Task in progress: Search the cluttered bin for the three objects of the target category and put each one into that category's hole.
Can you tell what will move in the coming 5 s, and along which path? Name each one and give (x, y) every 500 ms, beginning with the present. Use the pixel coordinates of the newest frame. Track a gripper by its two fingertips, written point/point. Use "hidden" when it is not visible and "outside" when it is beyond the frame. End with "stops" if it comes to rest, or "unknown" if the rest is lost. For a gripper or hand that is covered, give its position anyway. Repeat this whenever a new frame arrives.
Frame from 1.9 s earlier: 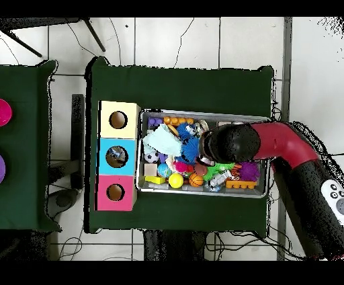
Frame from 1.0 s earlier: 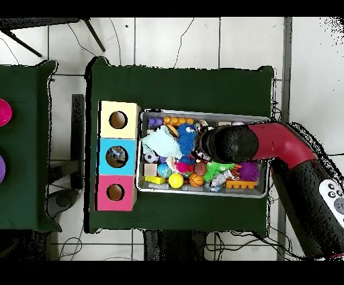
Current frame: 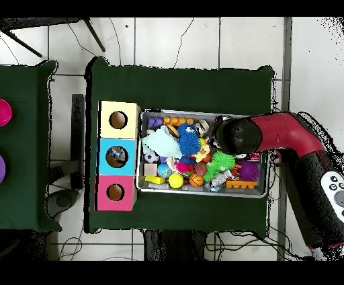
gripper: (215, 137)/(218, 126) (225, 139)/(228, 129) (224, 143)/(228, 133) (221, 149)/(224, 139) (224, 160)/(227, 150) (225, 161)/(228, 151) (223, 163)/(226, 154) (221, 162)/(224, 152) (225, 159)/(229, 150) stops

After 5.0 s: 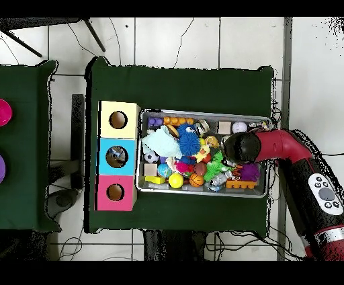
green spiky toy: (216, 166) (215, 165) (215, 165) (215, 165) (211, 168) (199, 170) (197, 171) (199, 170) (211, 162) (216, 159) (217, 159)
gripper: (226, 161)/(230, 152) (223, 163)/(226, 156) (226, 157)/(226, 157) (224, 162)/(224, 162) (210, 171)/(210, 171) (195, 173)/(195, 173) (193, 176)/(193, 176) (191, 177)/(194, 167) (189, 171)/(193, 160) (199, 167)/(202, 156) (219, 159)/(222, 148)

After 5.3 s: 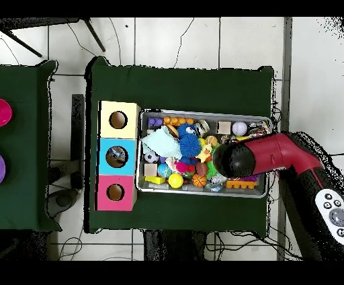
silver toy robot: (217, 179) (217, 179) (217, 179) (215, 179) (212, 179) (208, 179) (205, 179) (203, 179) (201, 176) (199, 171) (200, 165)
brown toy football: (202, 168) (202, 168) (202, 168) (201, 168) (200, 168) (199, 168) (198, 167) (197, 166) (196, 164) (195, 160) (196, 161)
gripper: (229, 160)/(232, 149) (233, 167)/(236, 156) (229, 180)/(232, 170) (222, 183)/(223, 173) (217, 182)/(218, 172) (210, 181)/(211, 171) (208, 180)/(209, 171) (207, 177)/(207, 174) (204, 176)/(204, 172) (203, 170)/(203, 166) (207, 164)/(207, 160)

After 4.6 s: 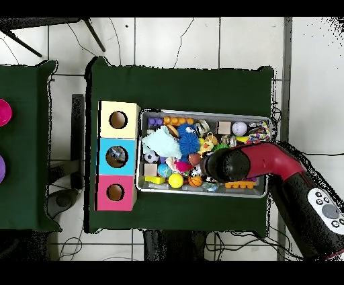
silver toy robot: (199, 170) (200, 164) (198, 154) (188, 134) (186, 124) stops
gripper: (206, 166)/(206, 162) (207, 161)/(207, 157) (199, 145)/(200, 141) (188, 137)/(189, 132) (184, 142)/(186, 132) (190, 144)/(192, 133) (205, 157)/(207, 146) (220, 161)/(221, 150) (230, 164)/(231, 154) (232, 169)/(234, 158) (226, 173)/(227, 163)

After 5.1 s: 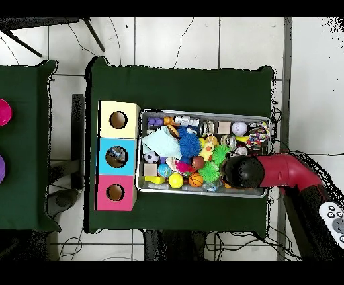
gripper: (227, 172)/(229, 162) (222, 177)/(224, 167) (218, 186)/(219, 176) (215, 188)/(216, 178) (216, 188)/(218, 178) (215, 187)/(216, 177) (212, 186)/(214, 176) (209, 184)/(211, 175) (208, 182)/(209, 176) (207, 180)/(207, 180) (214, 189)/(214, 189)

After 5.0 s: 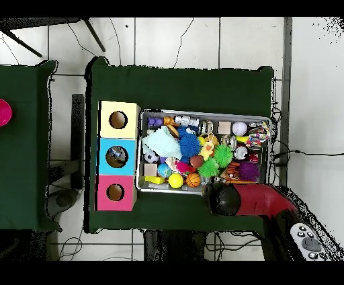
gripper: (214, 189)/(214, 189) (219, 189)/(219, 189) (217, 190)/(217, 190) (208, 190)/(211, 180) (204, 181)/(207, 172) (203, 178)/(206, 168) (203, 173)/(205, 163) (207, 171)/(209, 162) (212, 168)/(215, 158) (214, 167)/(217, 157) (215, 166)/(218, 157)

